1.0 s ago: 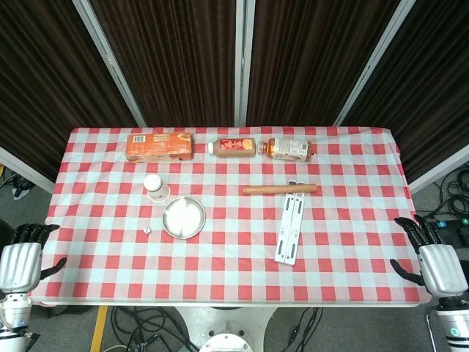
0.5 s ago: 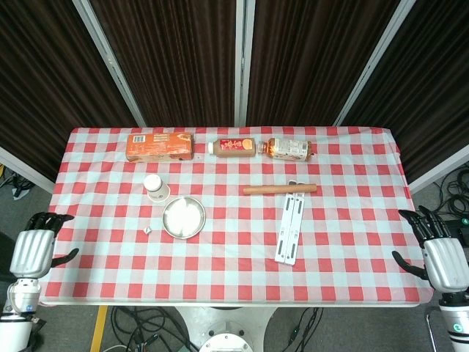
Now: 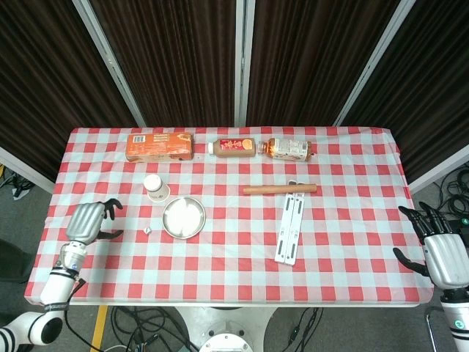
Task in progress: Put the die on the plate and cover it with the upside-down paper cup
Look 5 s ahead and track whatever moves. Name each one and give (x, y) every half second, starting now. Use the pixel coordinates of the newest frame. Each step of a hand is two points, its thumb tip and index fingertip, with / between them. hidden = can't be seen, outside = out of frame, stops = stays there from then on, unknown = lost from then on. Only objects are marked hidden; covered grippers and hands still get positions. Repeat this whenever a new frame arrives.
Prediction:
small white die: (147, 230) (147, 230) (147, 230) (148, 229) (154, 224) (180, 218) (191, 213) stops
left robot hand: (122, 232)/(122, 208) (143, 238)/(142, 218) (148, 235)/(147, 223) (149, 233)/(150, 224) (156, 228)/(156, 220) (175, 222)/(176, 210) (164, 214)/(166, 190) (152, 204)/(149, 179) (159, 198)/(155, 171) (163, 197)/(159, 171) (162, 193)/(156, 176)

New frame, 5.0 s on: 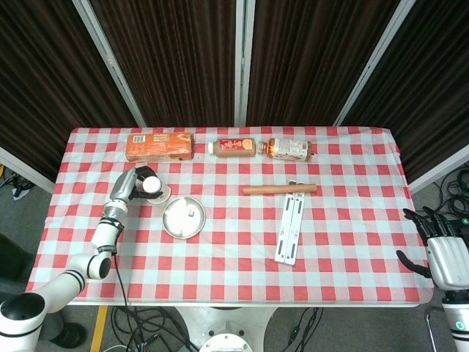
white paper cup: (156, 189) (177, 199) (188, 208) (185, 214) (183, 211) (179, 216) (182, 209) (180, 206) (182, 219) (180, 206) (180, 213)
left robot hand: (162, 193)/(156, 176) (182, 206)/(180, 187) (194, 215)/(193, 196) (192, 222)/(191, 202) (189, 217)/(188, 198) (186, 223)/(185, 204) (189, 216)/(187, 197) (187, 212)/(185, 193) (188, 226)/(188, 207) (187, 212)/(185, 194) (187, 220)/(185, 201)

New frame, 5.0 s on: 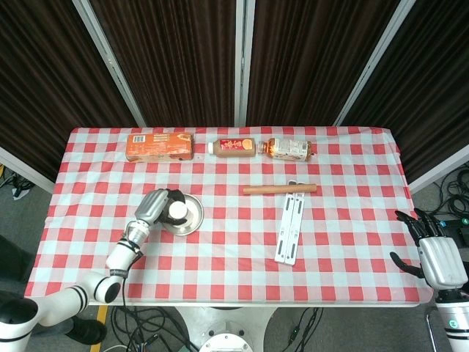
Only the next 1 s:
white paper cup: (180, 213) (160, 194) (141, 188)
left robot hand: (187, 220)/(185, 201) (166, 199)/(161, 180) (147, 194)/(142, 167)

